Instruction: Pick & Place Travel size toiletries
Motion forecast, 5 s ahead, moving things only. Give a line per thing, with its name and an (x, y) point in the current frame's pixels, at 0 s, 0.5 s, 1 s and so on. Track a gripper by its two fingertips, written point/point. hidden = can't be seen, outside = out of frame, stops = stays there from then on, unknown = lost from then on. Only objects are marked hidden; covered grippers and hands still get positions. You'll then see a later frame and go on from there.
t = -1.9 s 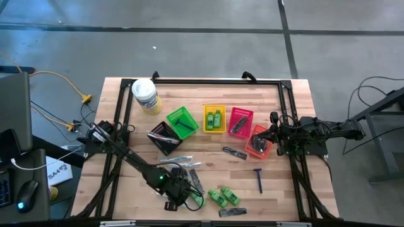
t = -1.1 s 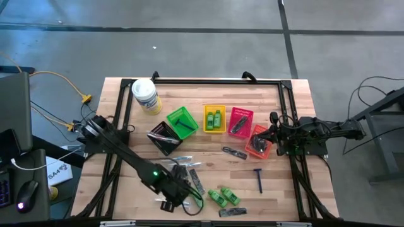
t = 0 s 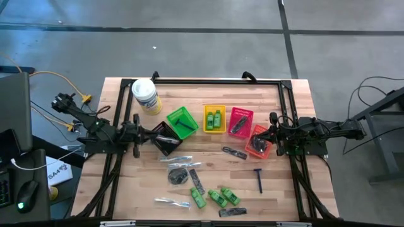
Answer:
blue razor: (158, 134) (160, 130) (172, 116) (187, 120) (184, 122) (182, 125) (181, 125) (180, 126) (180, 125) hidden (180, 125)
robot's left gripper: (157, 133)/(157, 133) (157, 129)/(157, 129) (169, 114)/(169, 115) (187, 112)/(186, 112) (186, 114)/(186, 115) (184, 120)/(184, 121) (185, 121)/(185, 121) (184, 124)/(184, 124) (187, 118)/(185, 124) (186, 131)/(184, 138) (172, 168)/(170, 172)

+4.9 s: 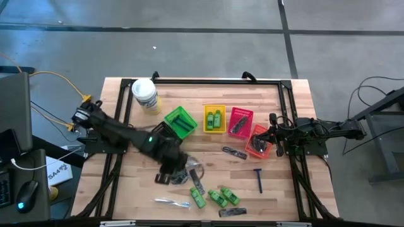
toothbrush in clear wrapper: (173, 202) (173, 202) (173, 202) (173, 202) (173, 202) (173, 202) (173, 202) (173, 202) (173, 202) (172, 201) (166, 185)
robot's left gripper: (175, 163)/(173, 169) (171, 155)/(171, 155) (165, 143)/(165, 143) (161, 137)/(161, 137) (161, 142)/(161, 142) (172, 161)/(172, 161) (182, 185)/(181, 194) (176, 197)/(174, 208) (176, 197)/(174, 206) (173, 199)/(172, 200) (172, 183)/(172, 183)

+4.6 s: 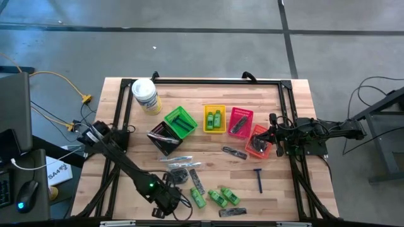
toothbrush in clear wrapper: (172, 201) (165, 181) (157, 160) (151, 143) (153, 138) (158, 133) hidden hidden hidden hidden hidden
robot's left gripper: (171, 198)/(171, 200) (171, 176)/(171, 176) (156, 148)/(156, 148) (155, 143)/(155, 144) (154, 137)/(154, 138) (155, 130)/(155, 130) (159, 127)/(159, 127) (160, 132)/(160, 132) (162, 134)/(161, 135) stops

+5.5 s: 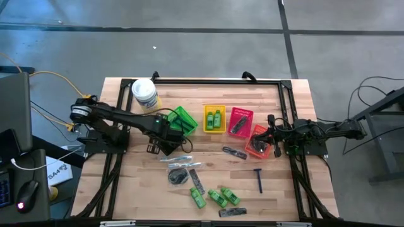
robot's left gripper: (160, 130)/(158, 136) (165, 117)/(166, 123) (166, 125)/(166, 126) (165, 131)/(165, 131) (161, 132)/(161, 132) stops

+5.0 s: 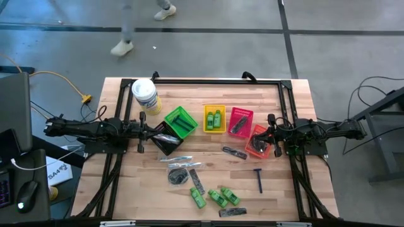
robot's right gripper: (255, 138)/(255, 137) (255, 138)/(255, 137) (255, 137)/(255, 137) (255, 137)/(255, 136) (256, 136)/(256, 136) (256, 135)/(256, 135) (255, 136)/(255, 136) (256, 136)/(256, 136) (250, 140)/(250, 140) (242, 147)/(242, 146) (236, 167)/(236, 167)

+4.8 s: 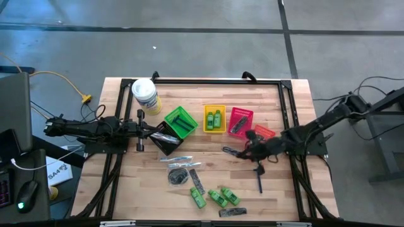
robot's right gripper: (236, 157)/(236, 157) (242, 180)/(242, 180) (249, 194)/(249, 194) (249, 203)/(249, 203) (246, 210)/(246, 207) (248, 218)/(247, 211) (245, 217)/(244, 211) (245, 215)/(244, 209) (244, 210)/(244, 210) (245, 202)/(245, 202) (246, 203)/(246, 203)

